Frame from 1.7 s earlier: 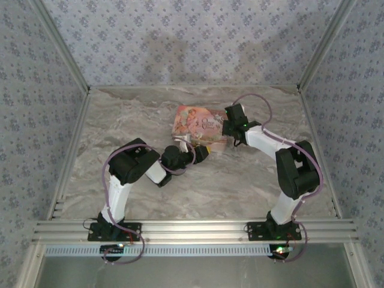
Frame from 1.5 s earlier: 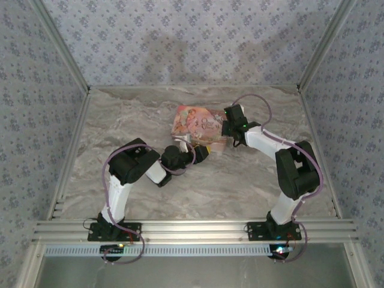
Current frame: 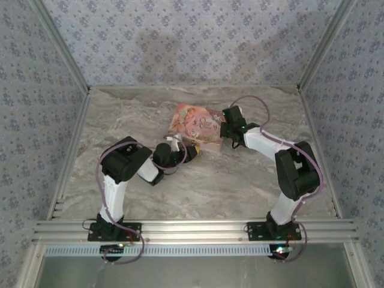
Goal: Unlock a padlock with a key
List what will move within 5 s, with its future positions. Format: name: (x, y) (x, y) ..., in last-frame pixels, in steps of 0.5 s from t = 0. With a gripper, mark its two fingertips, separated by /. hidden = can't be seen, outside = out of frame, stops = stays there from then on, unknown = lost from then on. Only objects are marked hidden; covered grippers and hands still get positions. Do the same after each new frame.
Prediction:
pink illustrated box: (197, 127) (199, 128) (206, 131) (213, 131) (213, 129) (214, 128) stops
small blue padlock: (194, 145) (195, 146) (200, 148) (207, 147) (209, 145) (210, 144) stops
small silver key: hidden hidden hidden (229, 148) (227, 157) (223, 161) (220, 158) (219, 153) (218, 153) stops
robot's left gripper: (197, 147)/(199, 147) (197, 149)/(198, 149) (201, 151)/(202, 151) (208, 150)/(209, 150) (211, 147)/(211, 146) (211, 146)/(212, 145) stops
robot's right gripper: (228, 127)/(229, 127) (232, 129)/(232, 129) (238, 138)/(239, 138) (231, 150)/(231, 150) (230, 160)/(230, 160) (223, 163)/(224, 163) (220, 161)/(220, 161) (220, 155)/(220, 155) (220, 156)/(220, 156) (218, 157)/(218, 157) (216, 156)/(216, 157)

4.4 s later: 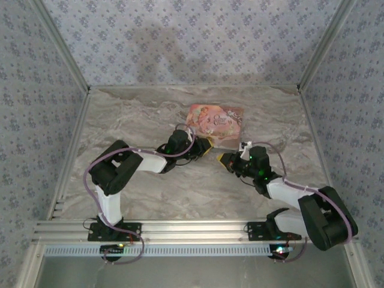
small silver key: (217, 155) (216, 154) (215, 152) (214, 150) (214, 150) stops
robot's right gripper: (218, 157)/(218, 157) (216, 157)/(216, 157) (215, 154)/(215, 154) (214, 153)/(214, 153) stops

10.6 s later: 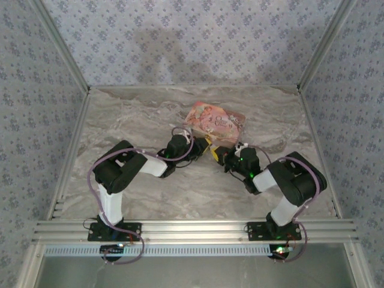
pink illustrated box: (214, 125) (214, 124) (214, 124) (214, 124) (218, 128) (221, 130) stops
small blue padlock: (211, 142) (210, 141) (210, 141) (211, 141) (215, 146) (217, 149) (218, 151) (218, 151) hidden hidden hidden
small silver key: (212, 147) (212, 146) (213, 145) (213, 145) (219, 150) (221, 155) (221, 158) hidden hidden hidden hidden
robot's left gripper: (211, 141)/(211, 141) (211, 141)/(212, 140) (210, 140)/(211, 139) (212, 140)/(212, 140) (217, 146)/(217, 145) (218, 149)/(218, 148) (218, 151)/(219, 150) (219, 149)/(220, 149) (218, 149)/(218, 149) (218, 149)/(218, 148) (218, 146)/(219, 145)
robot's right gripper: (212, 149)/(212, 149) (212, 146)/(212, 146) (212, 144)/(212, 145) (213, 145)/(213, 145) (218, 147)/(219, 152) (227, 155)/(231, 158) (222, 161)/(229, 161) (217, 159)/(226, 157) (214, 155)/(222, 153) stops

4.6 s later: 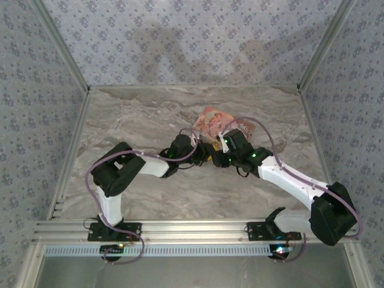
pink illustrated box: (223, 130) (223, 130) (223, 130) (222, 130) (219, 133) (215, 135) (211, 130) stops
robot's left gripper: (218, 148)/(218, 148) (219, 146)/(219, 145) (218, 145)/(218, 144) (217, 146)/(218, 145) (213, 154)/(214, 153) (208, 158)/(209, 157) (209, 164)/(213, 161) (196, 153)/(203, 149) (170, 132)/(180, 127) stops
robot's right gripper: (214, 156)/(222, 153) (213, 156)/(222, 153) (213, 153)/(220, 150) (215, 153)/(216, 153) (213, 164)/(220, 161) (217, 165)/(223, 164) (223, 152)/(230, 152) (217, 151)/(226, 150) (207, 161)/(218, 158) (205, 157)/(216, 155) (205, 156)/(210, 155)

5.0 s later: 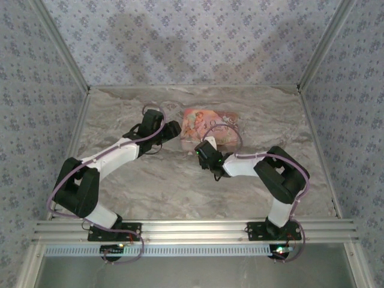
pink illustrated box: (210, 130) (210, 130) (209, 134) (208, 136) (207, 136) stops
robot's left gripper: (168, 131)/(178, 125) (168, 132)/(178, 126) (170, 131)/(180, 125) (174, 133)/(183, 129) (177, 133)/(185, 128) (176, 135)/(184, 130) (167, 135)/(176, 130) (156, 142)/(165, 137) (148, 146)/(159, 141) (148, 151)/(159, 146) (147, 152)/(158, 147)
robot's right gripper: (205, 156)/(210, 155) (208, 157)/(208, 157) (209, 163)/(209, 163) (207, 164)/(208, 164) (200, 162)/(200, 162) (195, 164)/(195, 163) (194, 162)/(195, 161) (206, 155)/(207, 155) (247, 148)/(248, 148) (256, 157)/(256, 157) (253, 154)/(257, 155)

